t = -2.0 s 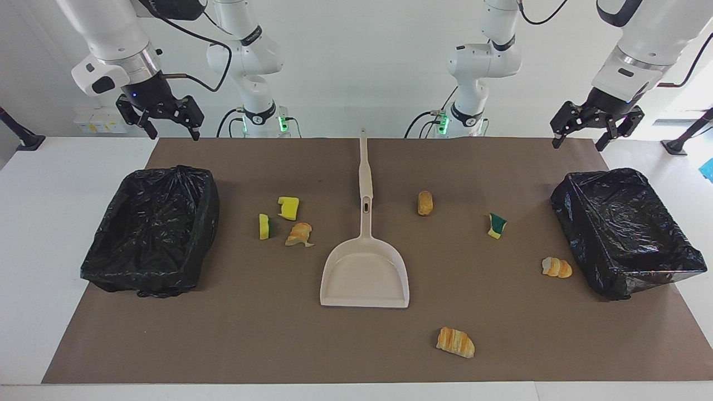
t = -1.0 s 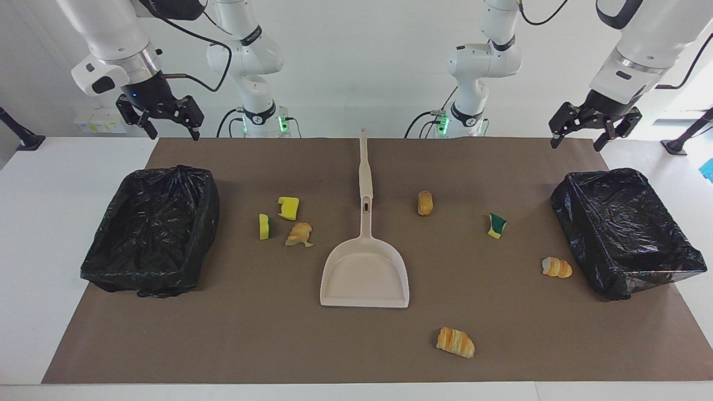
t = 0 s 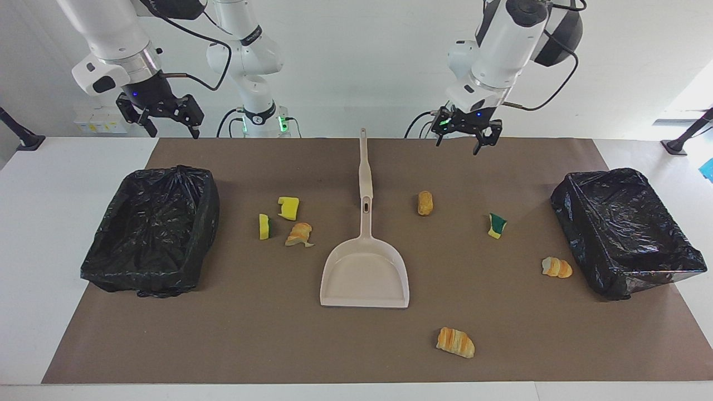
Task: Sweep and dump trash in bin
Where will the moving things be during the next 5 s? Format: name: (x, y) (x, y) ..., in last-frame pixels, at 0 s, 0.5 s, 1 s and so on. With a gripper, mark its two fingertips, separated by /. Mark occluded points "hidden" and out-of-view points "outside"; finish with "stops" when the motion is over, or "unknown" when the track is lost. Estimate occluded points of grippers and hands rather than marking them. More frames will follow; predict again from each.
beige hand brush with black bristles: (365, 170) (365, 170) (365, 170) (365, 170) (365, 170) (367, 172) (376, 177) (399, 172) (421, 178) (457, 191) (564, 244)
robot's left gripper: (443, 146)/(477, 153) (388, 146)/(419, 151) (354, 145)/(381, 149) (348, 145)/(374, 148) (350, 148)/(372, 151) (359, 154)/(366, 155) (367, 158)/(374, 159) (393, 148)/(401, 147) (438, 162)/(446, 161) (506, 191)/(515, 191) (556, 223)/(565, 223)
robot's right gripper: (157, 135)/(196, 136) (158, 137)/(198, 138) (162, 138)/(201, 139) (162, 136)/(202, 137) (163, 136)/(202, 137) (163, 136)/(202, 137) (163, 136)/(202, 137) (163, 136)/(202, 137) (164, 136)/(203, 137) (175, 138)/(214, 138) (242, 179)/(279, 177)

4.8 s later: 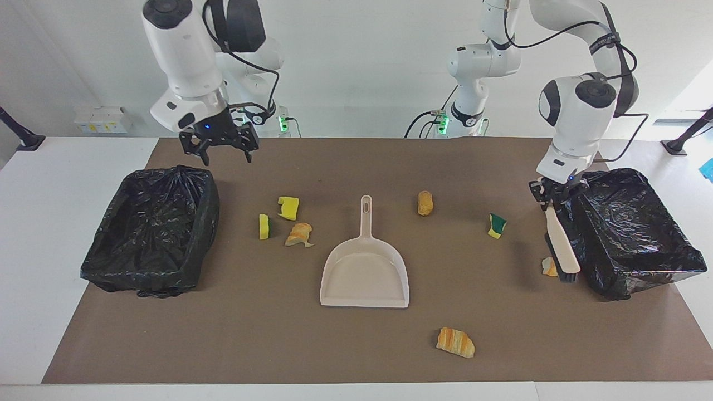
beige dustpan: (365, 265) (365, 265) (365, 265) (365, 265) (366, 265) (361, 256) (352, 234) (349, 218) (350, 206) (361, 203) (361, 205)
beige hand brush with black bristles: (560, 238) (571, 255) (532, 252) (519, 245) (537, 239) (512, 225) (466, 211) (456, 217) (494, 269) (512, 318) (488, 344)
green and yellow sponge piece: (497, 225) (497, 225) (497, 225) (497, 225) (497, 225) (482, 222) (450, 216) (434, 214) stops
small striped croissant piece: (557, 267) (556, 267) (528, 257) (507, 249) (501, 246) (479, 242) (441, 238) (424, 236) stops
robot's left gripper: (546, 210)/(556, 210) (564, 232)/(573, 232) (533, 226)/(542, 227) (508, 208)/(517, 209) (547, 212)/(556, 213) (520, 198)/(528, 200) (460, 183)/(468, 186) (468, 195)/(476, 198) (505, 239)/(514, 243) (526, 283)/(536, 287) (509, 316)/(518, 322)
robot's right gripper: (211, 163)/(250, 161) (299, 190)/(333, 192) (338, 201)/(369, 203) (350, 214)/(379, 215) (359, 219)/(374, 220) (358, 217)/(368, 217) (323, 183)/(334, 180) (306, 186)/(312, 179) (306, 187)/(310, 178) (322, 188)/(325, 180) (322, 191)/(324, 183)

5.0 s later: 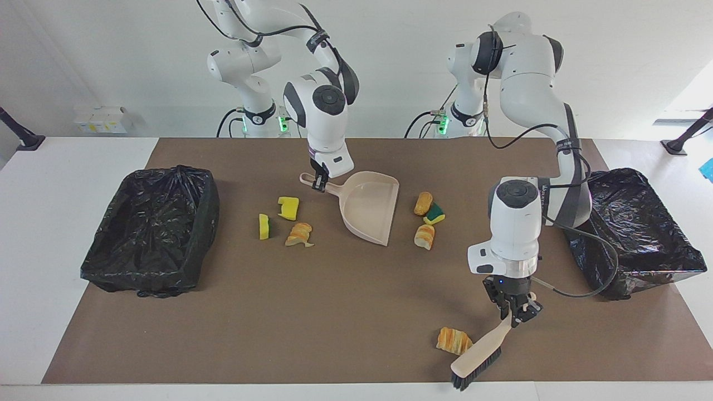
beige hand brush with black bristles: (486, 346) (488, 344) (490, 309) (493, 301) (494, 305) (484, 288) (471, 256) (459, 223) (467, 214) (464, 209) (450, 208)
small striped croissant piece: (424, 236) (424, 236) (424, 236) (424, 236) (424, 236) (424, 236) (421, 234) (412, 227) (411, 226) stops
large striped croissant piece: (455, 342) (455, 342) (456, 329) (457, 317) (458, 309) (455, 290) (447, 261) (433, 232) (433, 231) (433, 231) (427, 230)
robot's left gripper: (507, 317)/(516, 323) (513, 312)/(521, 319) (518, 287)/(524, 294) (524, 270)/(529, 278) (521, 286)/(528, 293) (507, 283)/(513, 289) (497, 238)/(502, 244) (473, 201)/(480, 206) (480, 187)/(488, 190) (473, 183)/(480, 185) (444, 182)/(451, 184)

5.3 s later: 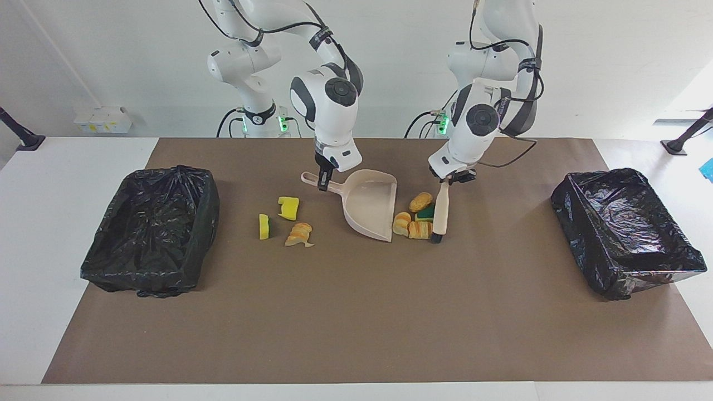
beige dustpan: (362, 203) (361, 202) (361, 202) (359, 204) (348, 211) (318, 216) (255, 218) (198, 218) (150, 210) (123, 206) (98, 206)
beige hand brush with black bristles: (441, 207) (386, 188) (395, 191) (440, 195) (486, 204) (460, 196) (411, 181) (387, 172) stops
small brown bread roll: (420, 202) (380, 181) (379, 182) (380, 184) (372, 190) (345, 193) (286, 194) (233, 195) (187, 188) (161, 183) (144, 187)
green and yellow sponge piece: (426, 214) (372, 198) (375, 200) (377, 208) (364, 214) (334, 219) (271, 222) (215, 223) (168, 214) (144, 209) (135, 212)
small striped croissant piece: (402, 224) (354, 202) (354, 202) (353, 205) (340, 208) (309, 212) (246, 214) (190, 214) (143, 207) (117, 203) (106, 206)
large striped croissant piece: (421, 229) (365, 214) (369, 217) (365, 220) (349, 227) (313, 232) (247, 236) (187, 237) (138, 229) (116, 224) (112, 225)
robot's left gripper: (418, 177)/(426, 178) (385, 164)/(392, 166) (400, 164)/(407, 165) (438, 167)/(446, 167) (478, 179)/(486, 177) (450, 172)/(458, 171) (390, 155)/(397, 155) (376, 153)/(385, 152) (388, 166)/(413, 161) (443, 186)/(471, 182) (495, 190)/(527, 191)
robot's right gripper: (323, 189)/(325, 182) (322, 189)/(324, 181) (323, 189)/(325, 181) (320, 189)/(323, 181) (306, 190)/(310, 182) (275, 192)/(281, 184) (203, 196)/(210, 187) (142, 193)/(150, 184) (85, 182)/(95, 174) (37, 183)/(46, 175) (30, 189)/(36, 179)

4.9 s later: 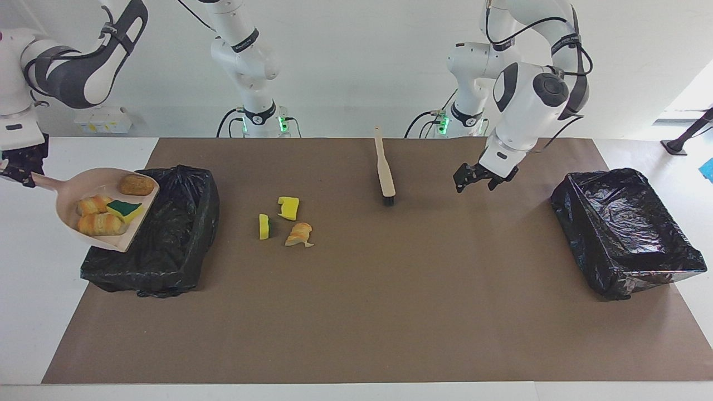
beige dustpan: (99, 206) (93, 206) (86, 201) (103, 195) (196, 208) (283, 233) (343, 261) (378, 274) (390, 273) stops
small brown bread roll: (136, 185) (174, 195) (177, 196) (178, 197) hidden (178, 197) stops
green and yellow sponge piece: (125, 209) (173, 223) (174, 221) (174, 221) hidden (174, 221) stops
small striped croissant piece: (95, 205) (146, 209) (152, 197) (153, 197) hidden (153, 197) stops
large striped croissant piece: (100, 224) (156, 227) (158, 226) (158, 226) hidden (158, 226) stops
robot's left gripper: (483, 191)/(514, 191) (521, 174)/(555, 177) (537, 155)/(574, 157) (537, 154)/(575, 156) (541, 153)/(579, 155) stops
robot's right gripper: (30, 188)/(36, 178) (28, 192)/(32, 181) (14, 180)/(18, 169) (52, 161)/(60, 152) (131, 177)/(139, 169) (239, 189)/(250, 182) (325, 208)/(336, 206) (376, 226)/(386, 225) (384, 226)/(394, 226) (378, 225)/(396, 224) (368, 179)/(402, 178)

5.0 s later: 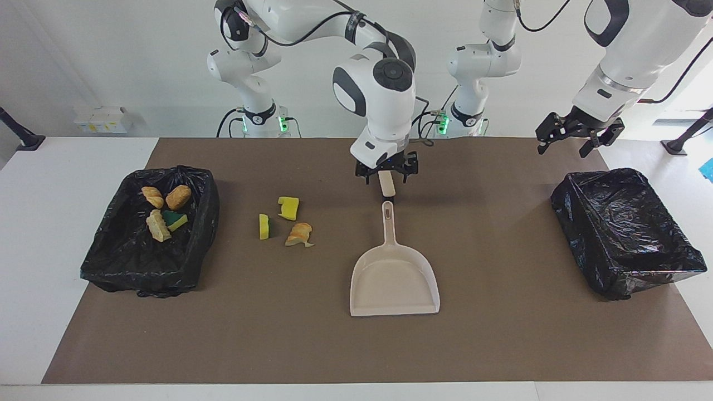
beige hand brush with black bristles: (384, 170) (384, 170) (384, 170) (384, 170) (384, 170) (368, 167) (337, 167) (298, 179) (243, 204) (242, 211) (242, 213)
robot's left gripper: (542, 151)/(581, 153) (542, 151)/(581, 153) (540, 146)/(579, 149) (528, 153)/(568, 157) (515, 177)/(555, 183) (509, 183)/(549, 189) (445, 209)/(482, 214) (394, 223)/(427, 225) (373, 225)/(403, 226) (380, 230)/(393, 230) (400, 237)/(411, 238)
robot's right gripper: (369, 182)/(402, 181) (365, 145)/(394, 142) (360, 147)/(386, 144) (366, 143)/(390, 139) (374, 145)/(381, 144) (365, 140)/(372, 139) (326, 133)/(335, 133) (266, 154)/(275, 153) (228, 175)/(237, 174) (229, 177)/(238, 176) (230, 184)/(239, 183)

